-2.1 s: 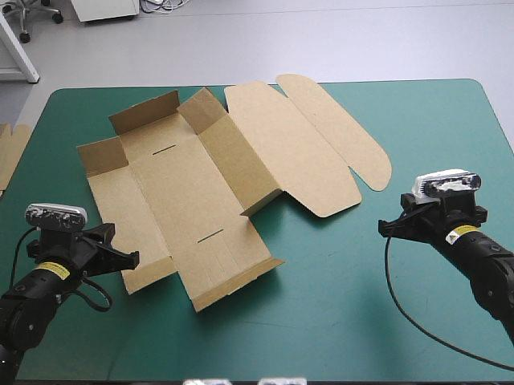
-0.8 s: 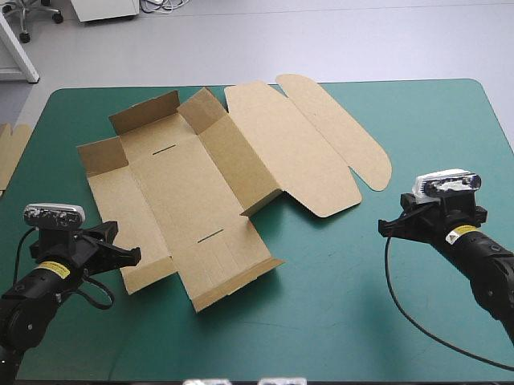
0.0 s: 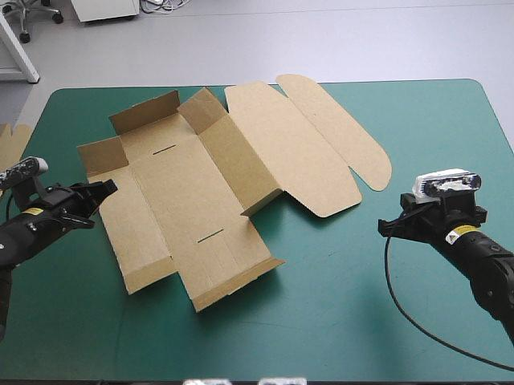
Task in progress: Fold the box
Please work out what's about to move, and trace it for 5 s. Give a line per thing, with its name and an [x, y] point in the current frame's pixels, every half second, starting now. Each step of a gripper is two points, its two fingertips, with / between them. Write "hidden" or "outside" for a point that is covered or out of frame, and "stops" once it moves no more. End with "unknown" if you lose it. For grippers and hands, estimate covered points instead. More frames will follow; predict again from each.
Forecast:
brown cardboard box: [226, 180] [226, 180] [226, 180] [226, 180] [226, 180] [226, 180] [226, 180] [226, 180] [226, 180] [232, 177] [235, 172]
left gripper: [108, 183]/[112, 188] [100, 192]/[104, 199] [106, 214]/[113, 223] [103, 226]/[112, 241] [104, 235]/[107, 250] [111, 238]/[113, 247] [122, 242]/[118, 255] [130, 237]/[126, 248] [138, 229]/[134, 237] [148, 225]/[146, 229] [150, 217]/[148, 221]

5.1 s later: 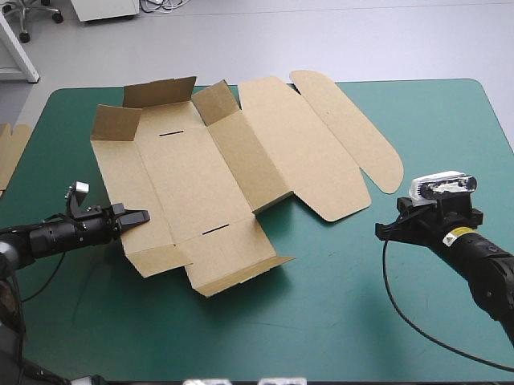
brown cardboard box: [235, 171] [229, 152] [229, 167] [238, 233] [252, 241] [262, 253] [264, 252] [265, 252] [266, 253] stops
left gripper: [149, 215]/[148, 218] [123, 194]/[122, 197] [115, 172]/[114, 175] [136, 151]/[134, 149] [175, 147]/[173, 144] [202, 159]/[202, 156] [207, 158]/[207, 154] [211, 159]/[211, 155] [214, 164]/[213, 160] [217, 168]/[216, 164] [222, 169]/[222, 165]
right gripper: [398, 203]/[402, 199] [398, 204]/[402, 200] [397, 206]/[401, 202] [397, 209]/[401, 204] [397, 209]/[401, 205] [395, 209]/[399, 205] [393, 207]/[397, 203] [390, 203]/[394, 199] [388, 195]/[392, 191] [386, 187]/[390, 183] [379, 164]/[383, 159]

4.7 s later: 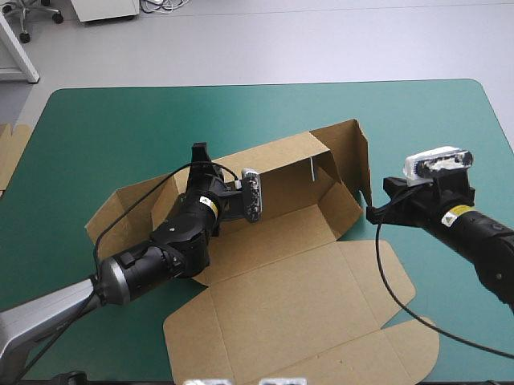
brown cardboard box: [267, 255] [269, 257] [268, 257] [268, 262] [268, 265] [268, 265] [264, 267] [259, 269] stops
left gripper: [218, 170]/[217, 166] [224, 169]/[223, 164] [222, 170]/[221, 166] [223, 178]/[222, 174] stops
right gripper: [385, 184]/[389, 180] [375, 153]/[379, 148] [366, 136]/[369, 131] [362, 134]/[366, 130] [358, 129]/[362, 126] [360, 137]/[364, 135] [363, 152]/[367, 149] [364, 164]/[368, 161] [368, 171]/[372, 167] [370, 191]/[374, 187] [363, 215]/[366, 211]

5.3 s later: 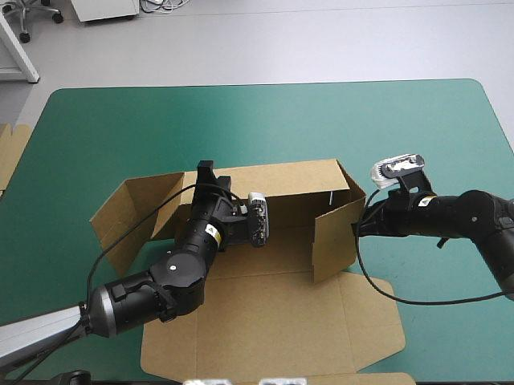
left gripper: [224, 181]/[223, 176] [224, 181]/[223, 176] [224, 181]/[223, 176] [222, 180]/[222, 175] [221, 180]/[220, 175] [220, 180]/[219, 175] [220, 179]/[219, 174] [219, 179]/[218, 174] [219, 185]/[218, 176] [218, 191]/[218, 177] [217, 208]/[218, 185]
right gripper: [353, 229]/[356, 225] [345, 231]/[347, 227] [332, 230]/[334, 225] [322, 227]/[325, 223] [317, 222]/[320, 218] [311, 217]/[318, 212] [308, 204]/[320, 200] [305, 192]/[321, 188] [305, 196]/[318, 192] [304, 202]/[315, 197] [305, 201]/[312, 197]

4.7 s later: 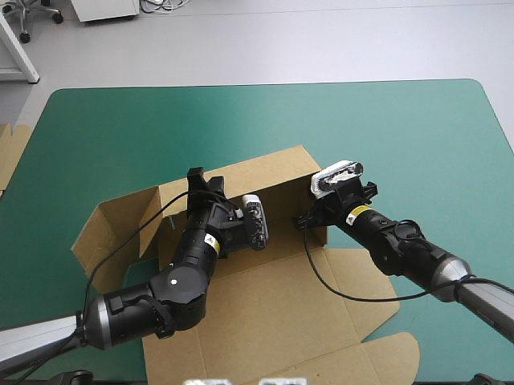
brown cardboard box: [251, 269] [251, 269] [251, 269] [251, 269] [251, 269] [260, 257] [263, 265] [266, 265] stops
left gripper: [217, 198]/[218, 178] [217, 216]/[219, 192] [221, 189]/[190, 154] [53, 88]/[20, 73] [47, 109]/[20, 94] [35, 114]/[10, 99] stops
right gripper: [305, 202]/[313, 197] [305, 201]/[312, 197] [305, 201]/[312, 197] [305, 201]/[312, 197] [305, 200]/[312, 196] [331, 173]/[337, 171] [318, 179]/[325, 177] [310, 177]/[317, 174] [307, 177]/[317, 173] [305, 170]/[321, 164] [305, 172]/[326, 167]

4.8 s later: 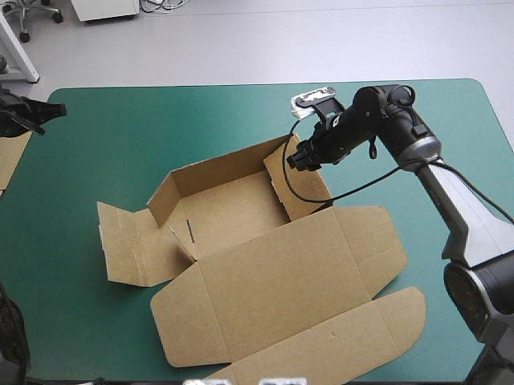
brown cardboard box: [269, 262] [269, 262] [269, 262] [269, 262] [272, 261] [284, 231] [279, 218] [276, 210] [277, 201] [277, 192] [265, 191]
left gripper: [38, 115]/[14, 101] [39, 116]/[14, 102] [39, 116]/[14, 102] [39, 116]/[14, 102] [39, 117]/[15, 103] [61, 126]/[38, 111] [101, 166]/[80, 150] [106, 173]/[86, 159] [99, 168]/[78, 157] [92, 163]/[70, 154] [86, 168]/[66, 156]
right gripper: [307, 169]/[325, 164] [303, 178]/[328, 171] [304, 185]/[328, 178] [306, 192]/[327, 184] [313, 192]/[321, 188] [343, 164]/[348, 162] [346, 151]/[351, 148] [351, 143]/[355, 140] [359, 134]/[363, 131] [367, 125]/[371, 123] [362, 121]/[367, 119]

